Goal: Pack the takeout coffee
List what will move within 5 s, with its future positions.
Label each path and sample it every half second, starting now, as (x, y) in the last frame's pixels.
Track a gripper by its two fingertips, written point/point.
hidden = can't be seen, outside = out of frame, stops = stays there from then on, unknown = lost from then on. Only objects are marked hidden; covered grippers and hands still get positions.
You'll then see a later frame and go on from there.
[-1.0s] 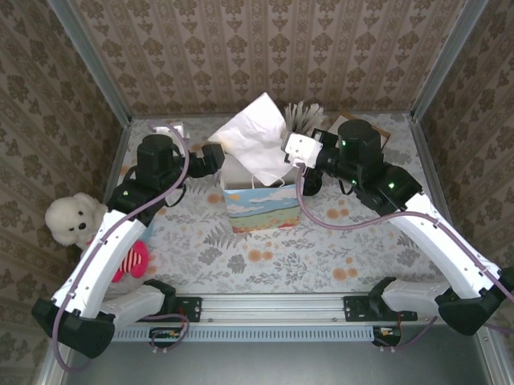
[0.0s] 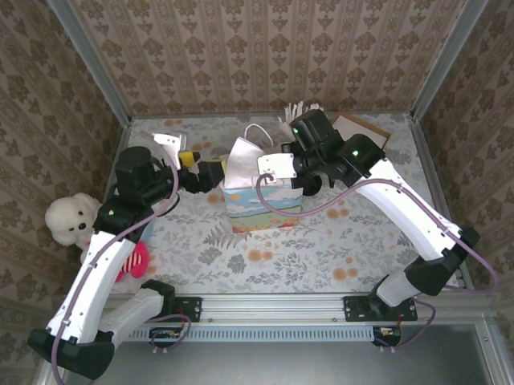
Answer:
white paper napkin: (251, 168) (253, 171) (254, 175) (258, 174) (259, 172) (260, 174) (260, 175) (259, 176) (257, 173) (257, 175) (256, 178)
robot's left gripper: (200, 155)/(224, 162) (218, 148)/(231, 169) (238, 154)/(239, 160) (240, 161)/(240, 161) (240, 165)/(240, 165) (240, 165)/(240, 165) (240, 165)/(240, 165) (239, 161)/(240, 165) (205, 142)/(227, 164) (206, 164)/(231, 165) (202, 161)/(228, 159)
robot's right gripper: (279, 168)/(279, 168) (275, 175)/(275, 174) (277, 183)/(274, 169) (277, 175)/(281, 146) (271, 174)/(272, 153) (275, 161)/(278, 140) (282, 174)/(285, 152) (279, 170)/(279, 169) (282, 172)/(282, 172) (272, 186)/(272, 186) (276, 187)/(276, 186)

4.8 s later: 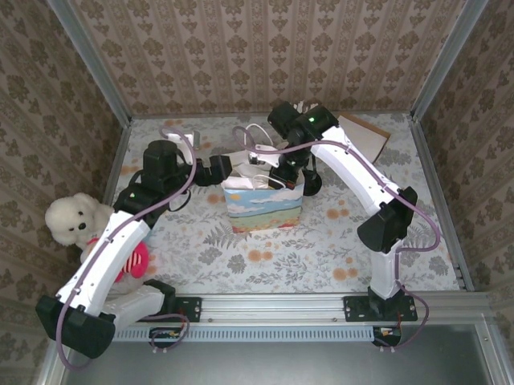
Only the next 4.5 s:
robot's left gripper: (202, 161)/(228, 160) (206, 163)/(232, 161) (213, 164)/(239, 164) (221, 170)/(234, 170) (229, 165)/(243, 165) (199, 156)/(230, 157) (128, 195)/(160, 185) (132, 204)/(161, 196) (154, 181)/(182, 182) (156, 186)/(183, 186)
robot's right gripper: (273, 187)/(273, 187) (274, 189)/(275, 185) (275, 180)/(282, 160) (293, 152)/(323, 134) (319, 155)/(352, 150) (341, 159)/(374, 162) (375, 189)/(403, 201) (364, 182)/(391, 190) (339, 185)/(366, 184) (350, 175)/(379, 178)

